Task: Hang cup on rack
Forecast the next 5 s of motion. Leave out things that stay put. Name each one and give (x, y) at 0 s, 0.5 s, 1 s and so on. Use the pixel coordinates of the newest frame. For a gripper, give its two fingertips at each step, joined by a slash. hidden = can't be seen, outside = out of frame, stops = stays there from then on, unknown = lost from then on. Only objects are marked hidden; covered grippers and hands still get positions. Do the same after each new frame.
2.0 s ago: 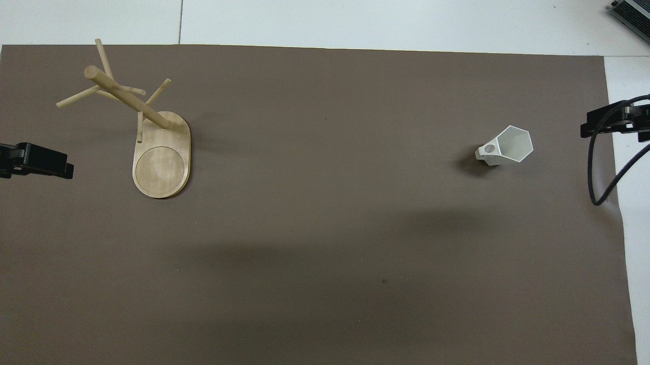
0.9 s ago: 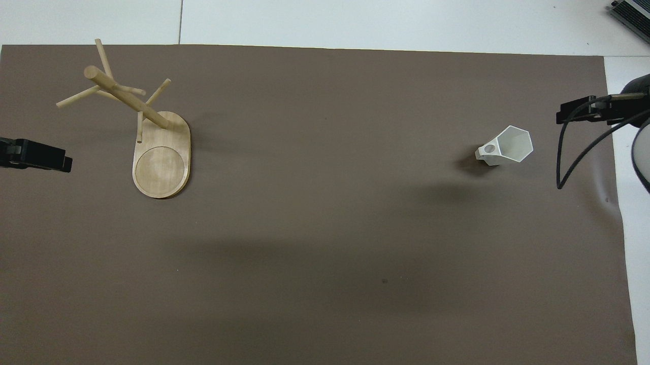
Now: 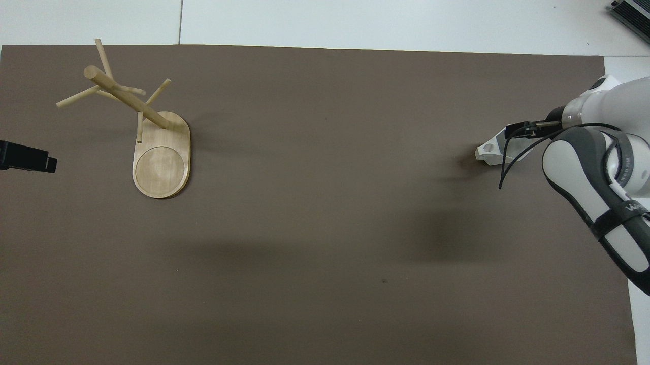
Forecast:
white hexagonal cup: (506, 146) (506, 146) (506, 146) (510, 143) (516, 132) (516, 112) (471, 98) (370, 75) (295, 96) (266, 115) (250, 115)
left gripper: (48, 161)/(56, 165) (53, 162)/(62, 166) (58, 162)/(66, 166) (65, 162)/(72, 166) (66, 162)/(73, 166) (63, 156)/(70, 160) (68, 150)/(75, 150) (86, 155)/(54, 129) (104, 165)/(74, 116) (147, 182)/(127, 126) (169, 180)/(148, 124)
right gripper: (507, 130)/(505, 135) (513, 135)/(511, 140) (512, 143)/(511, 146) (521, 141)/(520, 144) (530, 130)/(529, 134) (533, 113)/(530, 117) (500, 100)/(498, 104) (396, 82)/(395, 87) (316, 104)/(315, 109) (287, 124)/(286, 128) (271, 125)/(270, 129)

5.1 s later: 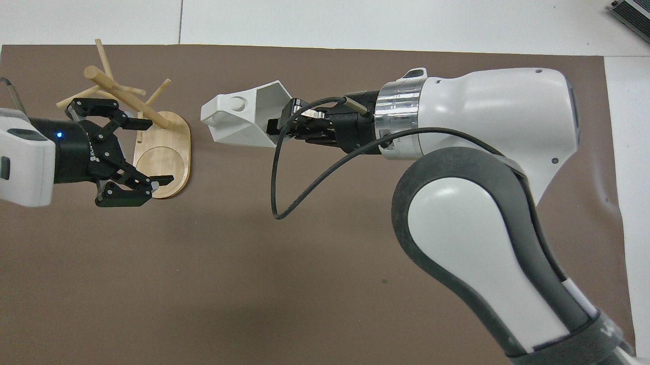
white hexagonal cup: (247, 116) (240, 121) (242, 122) (243, 122) (245, 123) (249, 126) (249, 127) (250, 129) (249, 131) (245, 135) (241, 137)
left gripper: (173, 179)/(151, 124) (189, 174)/(169, 119) (216, 163)/(197, 106) (233, 159)/(214, 101) (250, 162)/(232, 103) (250, 158)/(236, 106) (250, 158)/(236, 107) (251, 162)/(236, 111) (250, 164)/(235, 115) (248, 168)/(230, 120) (244, 171)/(226, 123)
right gripper: (268, 125)/(267, 129) (262, 131)/(261, 135) (263, 131)/(262, 135) (264, 131)/(263, 135) (265, 132)/(264, 136) (267, 134)/(266, 138) (268, 135)/(267, 139) (269, 137)/(268, 141) (267, 140)/(266, 144) (265, 144)/(264, 148) (261, 146)/(261, 150)

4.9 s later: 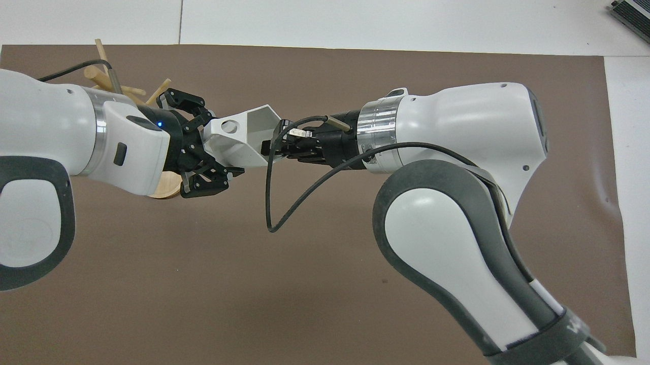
white hexagonal cup: (242, 137) (240, 139) (228, 135) (220, 133) (207, 131) (197, 132) (179, 124) (172, 118) (167, 111) (160, 102) (157, 101)
left gripper: (245, 170)/(226, 123) (242, 172)/(224, 125) (230, 171)/(207, 128) (223, 170)/(201, 129) (212, 169)/(194, 135) (200, 170)/(189, 139) (185, 158)/(176, 133) (184, 144)/(176, 124) (185, 132)/(178, 117) (182, 120)/(178, 109) (183, 117)/(178, 108)
right gripper: (262, 146)/(261, 150) (260, 147)/(259, 151) (261, 130)/(258, 137) (284, 122)/(280, 130) (425, 111)/(415, 120) (559, 127)/(552, 132) (572, 139)/(568, 144) (571, 148)/(566, 154) (574, 152)/(568, 157) (576, 152)/(571, 158) (589, 152)/(583, 158)

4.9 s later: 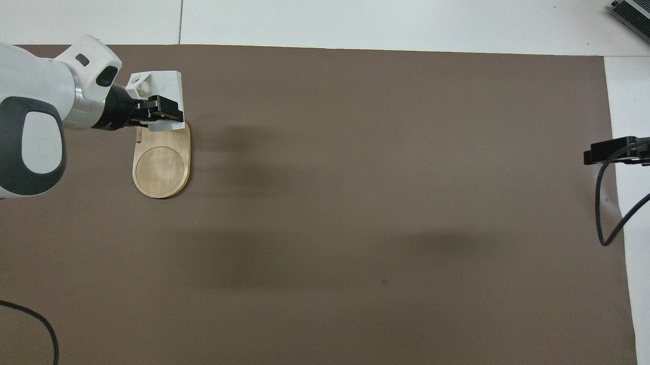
left gripper: (183, 117)/(178, 107) (183, 119)/(177, 110) (173, 122)/(168, 112) (167, 120)/(163, 110) (149, 122)/(148, 117) (116, 136)/(122, 140) (97, 153)/(103, 158) (93, 156)/(98, 160) (88, 156)/(93, 160) (82, 162)/(87, 167) (82, 168)/(87, 173)

